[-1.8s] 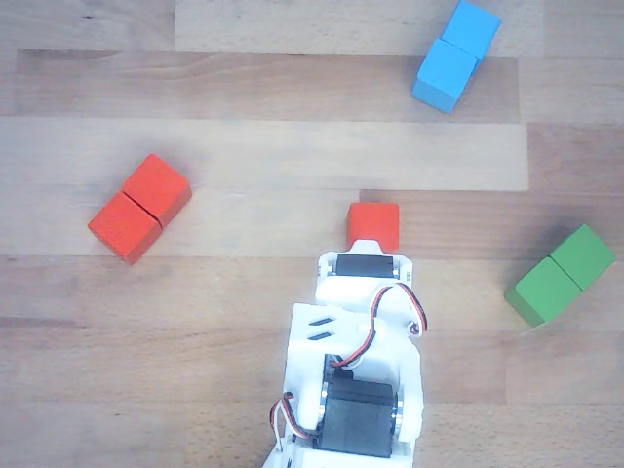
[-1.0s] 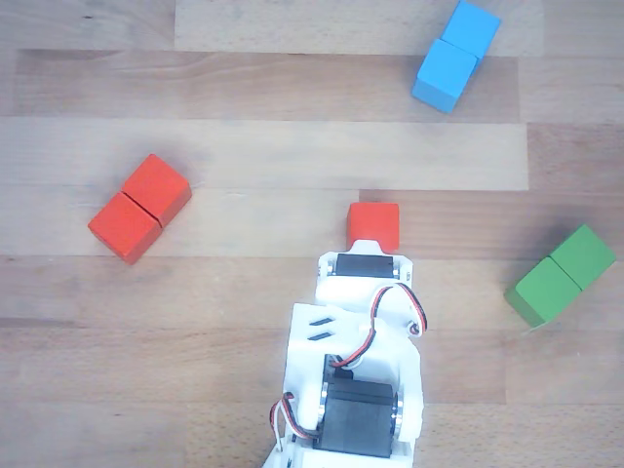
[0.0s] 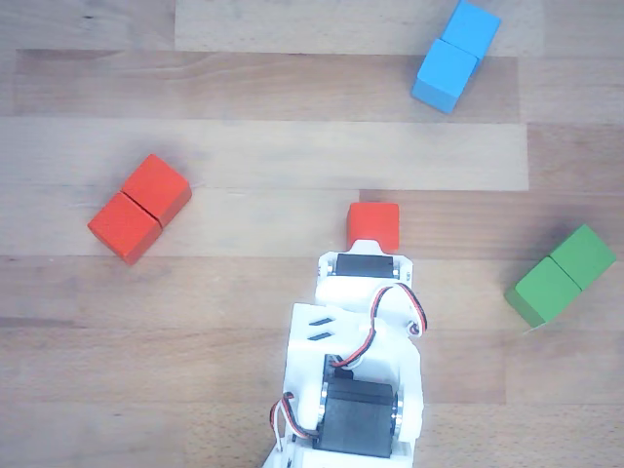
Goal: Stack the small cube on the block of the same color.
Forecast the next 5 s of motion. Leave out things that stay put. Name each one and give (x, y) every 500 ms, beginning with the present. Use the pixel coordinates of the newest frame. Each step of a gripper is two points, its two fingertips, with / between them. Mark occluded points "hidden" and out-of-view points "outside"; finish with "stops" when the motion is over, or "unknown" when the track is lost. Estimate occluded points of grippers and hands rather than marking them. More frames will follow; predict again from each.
white robot gripper: (365, 261)/(366, 247) (365, 261)/(366, 247) (374, 212)/(374, 197) (382, 162)/(383, 147) (381, 188)/(382, 173) (377, 226)/(378, 210) (376, 232)/(377, 214) (376, 234)/(378, 204) (374, 248)/(379, 173) (373, 249)/(379, 170) (371, 254)/(377, 178)

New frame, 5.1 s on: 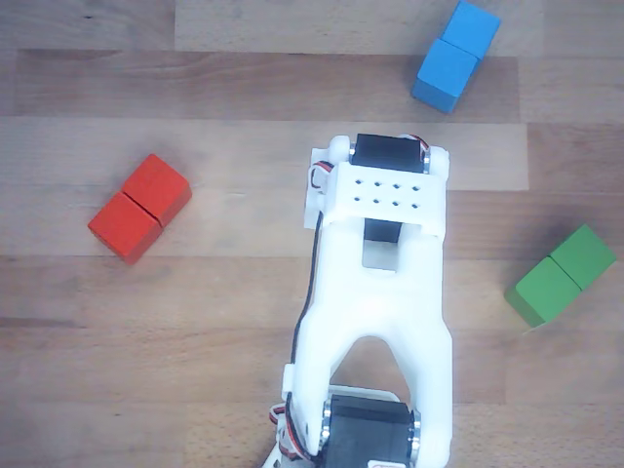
white robot gripper: (371, 255)/(376, 180) (371, 254)/(375, 195) (377, 253)/(382, 204) (381, 243)/(385, 198) (388, 175)/(391, 128) (214, 147)/(192, 102) (143, 197)/(114, 159) (134, 209)/(104, 171) (136, 215)/(105, 177) (147, 211)/(117, 172) (160, 203)/(129, 160)

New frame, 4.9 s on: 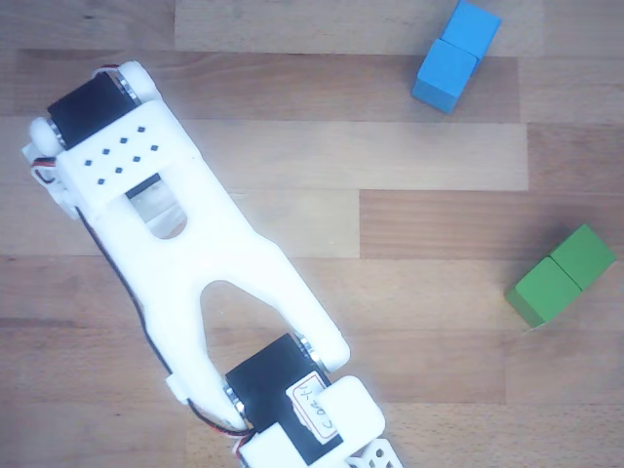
white robot gripper: (159, 203)/(131, 164) (162, 202)/(122, 146) (176, 195)/(133, 130) (256, 163)/(231, 90) (357, 141)/(351, 71) (378, 191)/(376, 154) (371, 222)/(369, 205) (370, 258)/(371, 244) (363, 260)/(364, 246) stops

